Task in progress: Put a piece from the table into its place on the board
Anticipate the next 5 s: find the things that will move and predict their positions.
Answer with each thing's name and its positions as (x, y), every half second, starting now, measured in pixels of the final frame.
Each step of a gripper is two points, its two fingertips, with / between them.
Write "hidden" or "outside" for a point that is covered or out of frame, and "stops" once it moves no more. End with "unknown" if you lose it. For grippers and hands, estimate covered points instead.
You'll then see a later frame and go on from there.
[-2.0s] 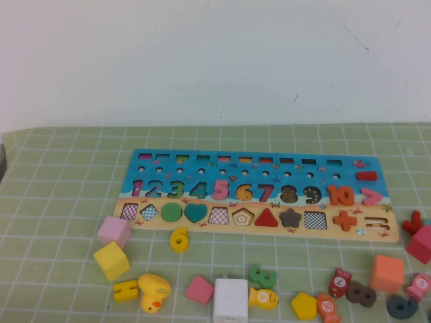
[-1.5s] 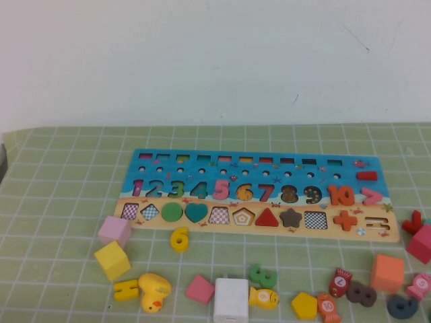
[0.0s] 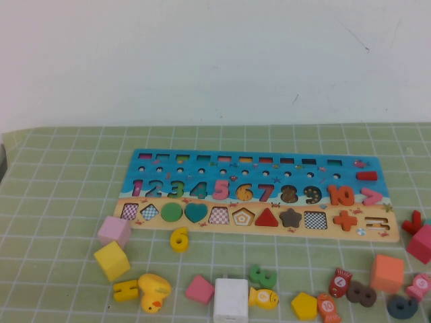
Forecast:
yellow number 6 piece: (179, 240) (179, 240) (179, 240) (179, 240) (179, 240) (177, 240) (175, 241) hidden hidden (244, 190) (244, 190)
robot's left gripper: outside outside (40, 152)/(40, 152) (152, 183)/(152, 183) (166, 219)/(191, 223) (171, 220)/(196, 224) (173, 225)/(190, 228) (196, 212)/(212, 215) (265, 140)/(281, 142) (250, 168)/(265, 170) (241, 176)/(255, 179)

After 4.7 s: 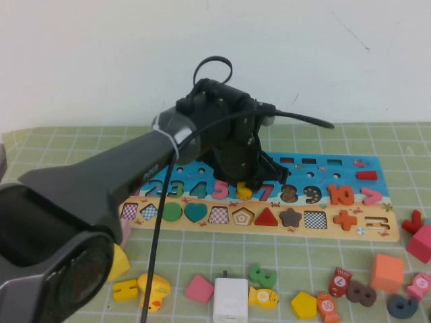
robot's left gripper: (243, 171)/(258, 174) (241, 175)/(256, 178) (243, 176)/(258, 179) (243, 177)/(258, 179) (243, 177)/(258, 180) (240, 179)/(255, 181) (239, 179)/(254, 181) (238, 180)/(253, 180) (237, 180)/(253, 180) (239, 181)/(255, 180) (247, 176)/(262, 176)

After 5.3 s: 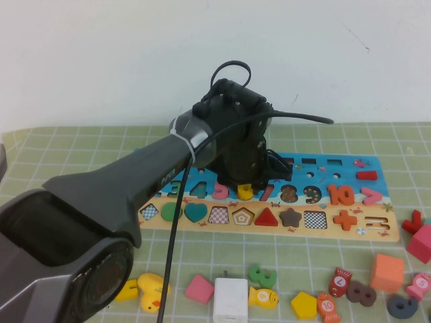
robot's left gripper: (242, 175)/(258, 176) (242, 176)/(257, 177) (240, 177)/(255, 179) (236, 176)/(259, 179) (269, 157)/(273, 158) (264, 170)/(264, 170) (253, 169)/(253, 169) (248, 152)/(248, 152) (239, 63)/(239, 63) outside outside

